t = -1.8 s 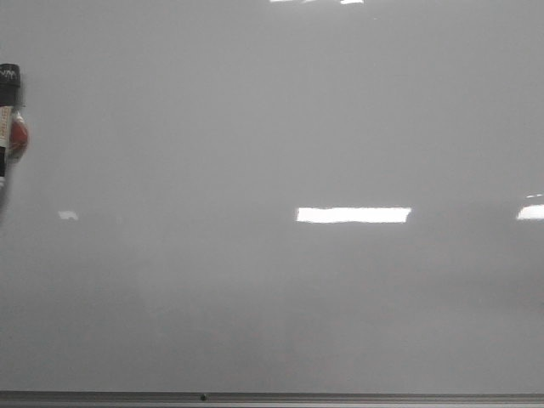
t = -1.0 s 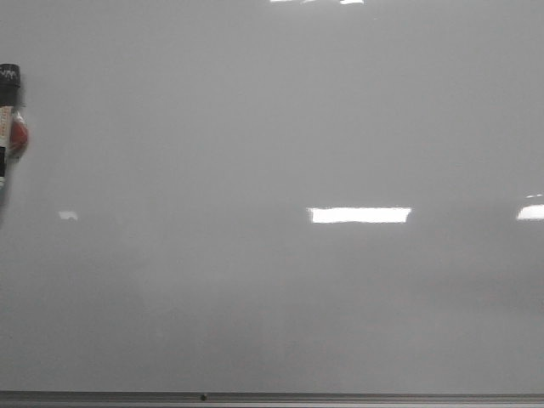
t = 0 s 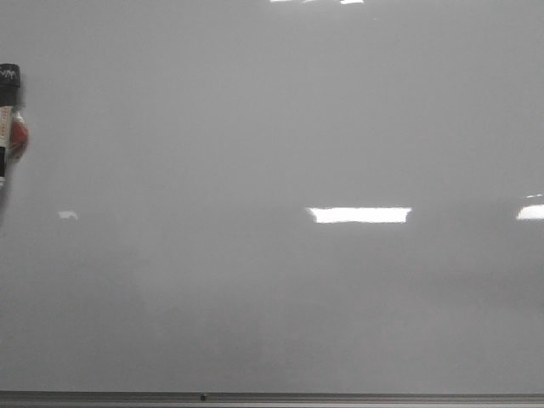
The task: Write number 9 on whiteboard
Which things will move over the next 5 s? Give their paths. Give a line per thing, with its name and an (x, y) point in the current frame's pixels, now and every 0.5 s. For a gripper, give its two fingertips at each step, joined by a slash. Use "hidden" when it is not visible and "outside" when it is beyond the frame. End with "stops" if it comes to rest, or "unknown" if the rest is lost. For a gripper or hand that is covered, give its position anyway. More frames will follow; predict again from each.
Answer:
black marker with red magnet: (6, 127) (6, 127) (6, 127) (6, 127) (6, 127) (6, 127) (6, 127) (6, 127) (5, 127) (2, 121) (111, 97)

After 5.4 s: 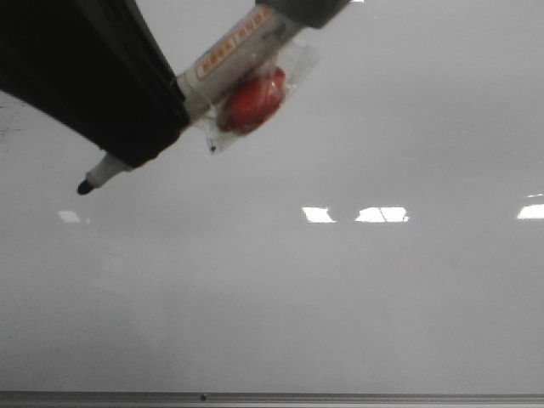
black marker with red magnet: (230, 73) (244, 81) (247, 66) (232, 71) (323, 75) (374, 67) (343, 43) (282, 37) (251, 87) (284, 73) (313, 73)
left gripper: (163, 143)/(175, 106) (167, 165)/(183, 119) (185, 145)/(200, 98) (197, 143)/(208, 68) outside outside outside outside outside outside outside
right gripper: outside outside (304, 66)/(263, 25) (296, 63)/(255, 21) (364, 72)/(340, 40) (399, 67)/(386, 43) (365, 42)/(354, 20) (300, 34)/(291, 16) (267, 84)/(258, 67) (300, 70)/(291, 53) (330, 71)/(320, 53)

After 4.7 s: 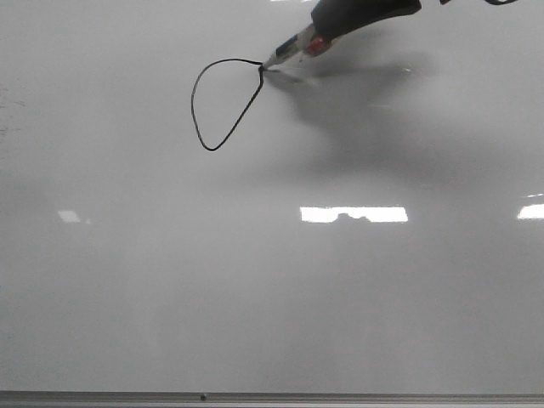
black marker with red magnet: (308, 37) (318, 109) (286, 166) (168, 43) (98, 58) (99, 57) (100, 56) (84, 44) (50, 19) hidden hidden
left gripper: outside outside outside outside (5, 122)/(26, 79) (27, 117)/(39, 81) (48, 112)/(53, 84) (53, 89)/(52, 66) (40, 45)/(37, 26) outside outside
right gripper: (325, 35)/(315, 16) (336, 107)/(325, 89) (311, 164)/(295, 144) (223, 34)/(192, 6) (168, 45)/(123, 8) (162, 36)/(121, 5) (156, 28)/(120, 2) (153, 24)/(119, 0) outside outside outside

